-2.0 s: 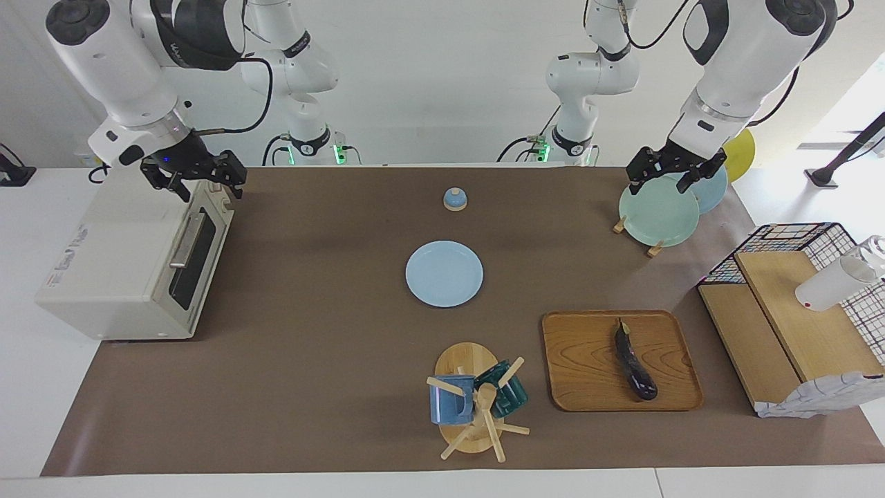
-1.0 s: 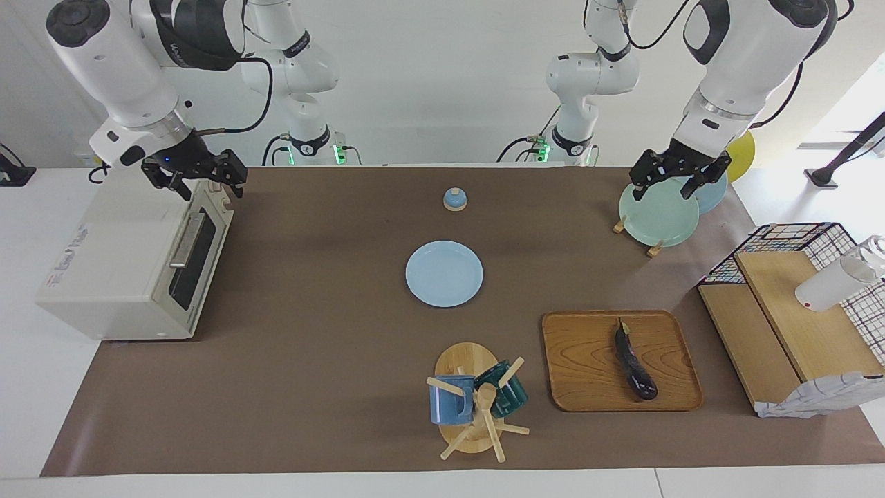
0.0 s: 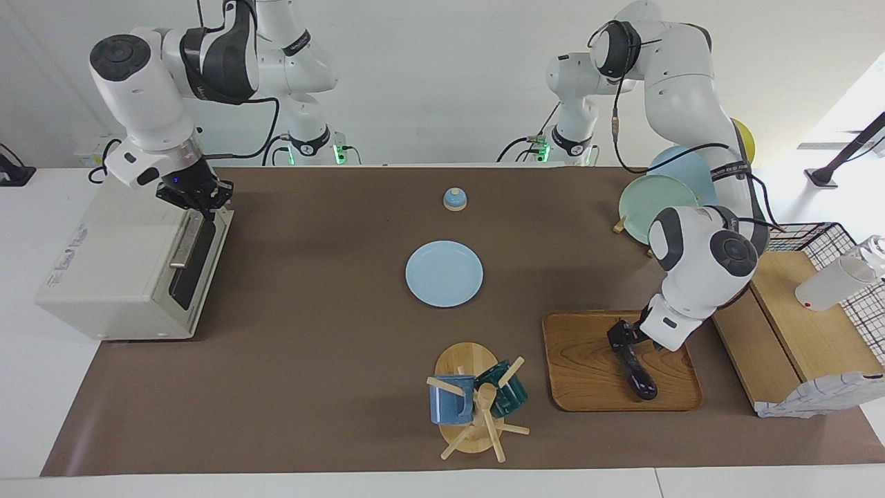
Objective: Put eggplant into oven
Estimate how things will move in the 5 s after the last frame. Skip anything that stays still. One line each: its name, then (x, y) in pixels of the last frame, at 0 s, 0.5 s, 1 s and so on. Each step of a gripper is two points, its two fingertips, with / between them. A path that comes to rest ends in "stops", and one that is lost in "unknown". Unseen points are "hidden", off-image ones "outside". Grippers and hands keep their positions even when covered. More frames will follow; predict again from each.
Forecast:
dark purple eggplant: (635, 364) (635, 364) (635, 364) (646, 336) (565, 274) (482, 277) (451, 279) (443, 277) stops
oven door with glass window: (198, 260) (198, 260) (198, 260) (219, 270) (235, 277) stops
robot's left gripper: (618, 350)/(657, 348) (609, 356)/(647, 355) (615, 357)/(636, 357) (626, 331)/(638, 330) (554, 265)/(568, 264) (452, 269)/(464, 269) (442, 278)/(453, 278) (438, 276)/(457, 277) (507, 263)/(547, 262) (619, 254)/(661, 251) (636, 224)/(680, 225)
robot's right gripper: (208, 218)/(208, 218) (190, 228)/(190, 228) (187, 233)/(187, 233) (247, 253)/(247, 253) (276, 277)/(276, 277) (282, 284)/(283, 284) (296, 279)/(297, 279) (297, 270)/(318, 269) (323, 265)/(364, 259) (437, 260)/(476, 258) (467, 269)/(500, 265)

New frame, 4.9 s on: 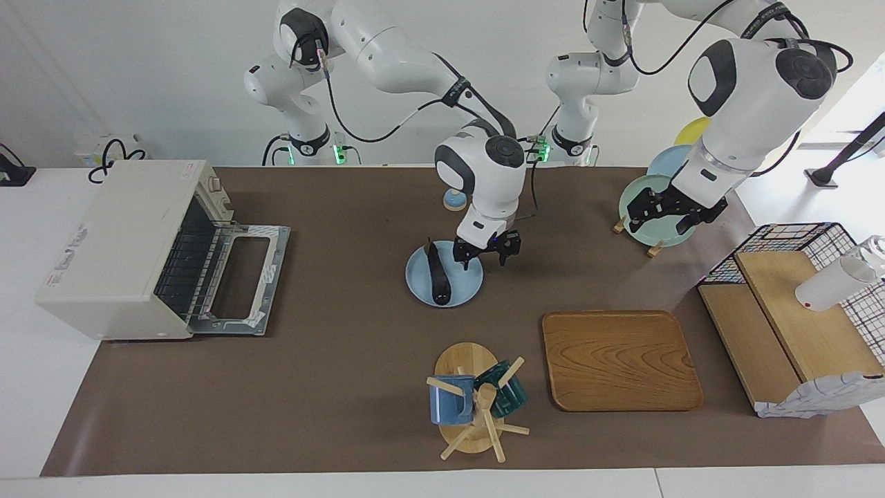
dark purple eggplant: (438, 275) (433, 275) (398, 271) (295, 260) (207, 262) (178, 266) stops
light blue plate: (444, 273) (440, 272) (408, 268) (308, 258) (221, 259) (195, 262) stops
robot's left gripper: (636, 230)/(679, 231) (638, 215)/(683, 216) (635, 200)/(681, 201) (639, 207)/(685, 208) stops
robot's right gripper: (466, 269)/(500, 265) (469, 274)/(481, 273) (451, 263)/(452, 263) (358, 257)/(358, 257) (255, 251)/(256, 251) (235, 256)/(236, 256) (231, 257)/(241, 256) (280, 261)/(280, 261) (290, 279)/(290, 279) (290, 278)/(291, 278) (282, 280)/(282, 280)

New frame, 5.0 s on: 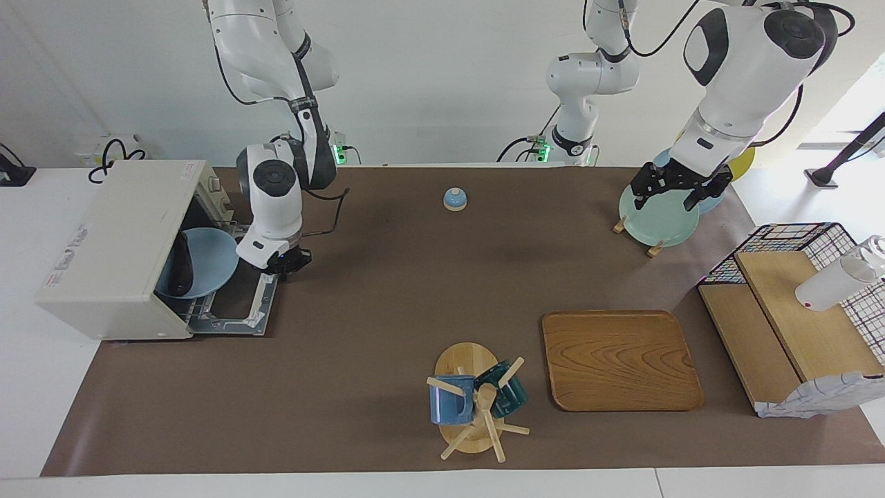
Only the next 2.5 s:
light blue plate: (198, 263) (181, 259) stops
oven door with glass window: (241, 279) (220, 270) (198, 260) stops
robot's right gripper: (282, 280)/(282, 280) (245, 261)/(246, 261) (195, 237)/(195, 236) (206, 208)/(224, 205) (189, 201)/(238, 192) (185, 203)/(235, 196)

